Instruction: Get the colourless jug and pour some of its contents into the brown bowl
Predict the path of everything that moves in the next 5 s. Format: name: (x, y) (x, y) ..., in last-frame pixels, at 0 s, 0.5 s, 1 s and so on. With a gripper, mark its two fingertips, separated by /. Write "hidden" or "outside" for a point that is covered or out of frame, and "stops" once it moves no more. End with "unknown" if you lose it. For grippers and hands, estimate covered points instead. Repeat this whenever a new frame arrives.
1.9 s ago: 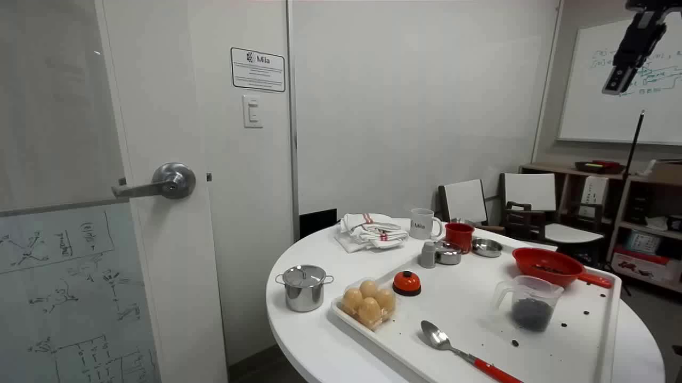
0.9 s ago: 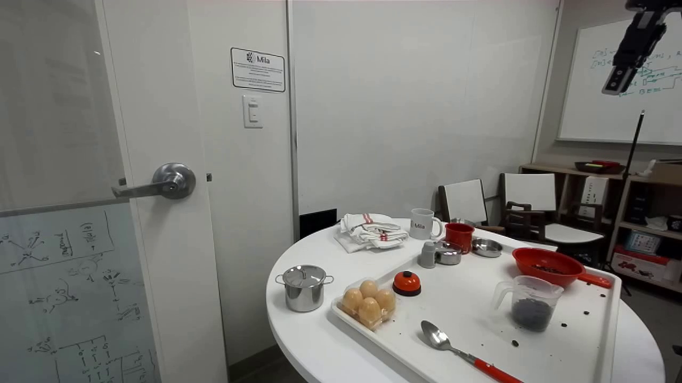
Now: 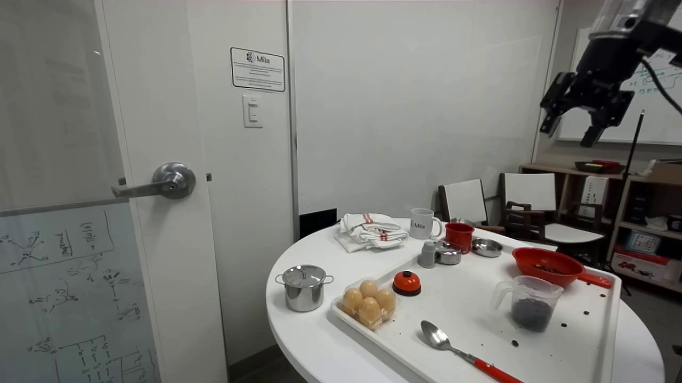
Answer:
gripper: (583, 145)/(546, 136) (529, 175)/(489, 164) (527, 176)/(485, 162) (498, 206)/(462, 188) (482, 221)/(451, 202) (467, 246)/(433, 227) (466, 279)/(439, 258) (469, 286)/(443, 264) (481, 279)/(455, 258) (482, 266)/(460, 247) (498, 281)/(476, 263)

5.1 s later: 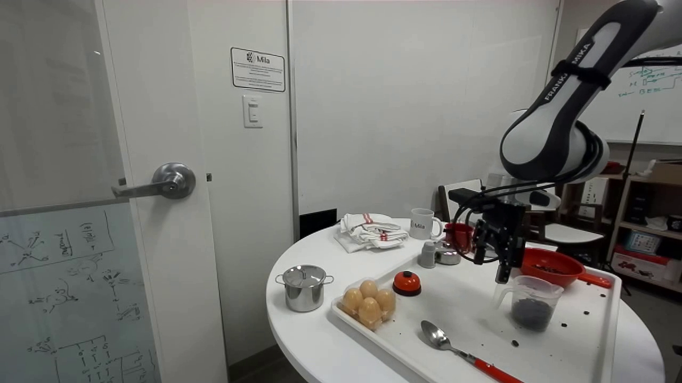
clear plastic measuring jug: (532, 302) (532, 302) (532, 302) (534, 305) (537, 307) (536, 308) (537, 309) (541, 310) (544, 305) (532, 276) (530, 273)
gripper: (499, 283)/(477, 265) (506, 294)/(482, 276) (513, 310)/(490, 292) (515, 318)/(505, 310) (514, 319)/(510, 315) (525, 324)/(504, 308) (531, 325)/(499, 300) (526, 324)/(509, 309) (526, 318)/(516, 309) (515, 287)/(505, 279) (514, 280)/(504, 273)

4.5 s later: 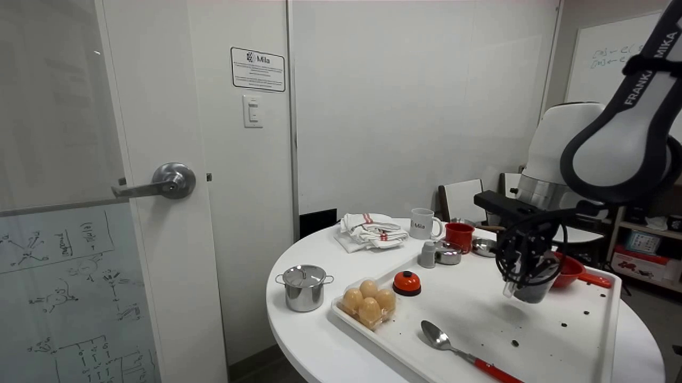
clear plastic measuring jug: (532, 277) (530, 274) (528, 271) (527, 263) (534, 252) (536, 244) (538, 236) (543, 229) (549, 223) (551, 218) (553, 216)
gripper: (516, 289)/(506, 282) (514, 280)/(504, 273) (513, 281)/(503, 274) (507, 261)/(499, 256) (517, 243)/(511, 239) (525, 231)/(519, 227) (536, 224)/(528, 220) (548, 214)/(539, 210) (556, 205)/(548, 202) (560, 196)/(552, 195) (568, 192)/(559, 191)

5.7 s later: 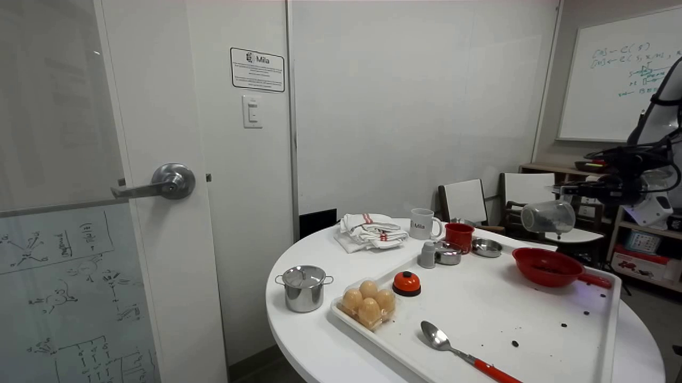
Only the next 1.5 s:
clear plastic measuring jug: (548, 215) (529, 232) (510, 249) (492, 265)
gripper: (562, 193)/(553, 192) (531, 206)/(523, 204) (499, 221)/(491, 218) (482, 261)/(474, 257)

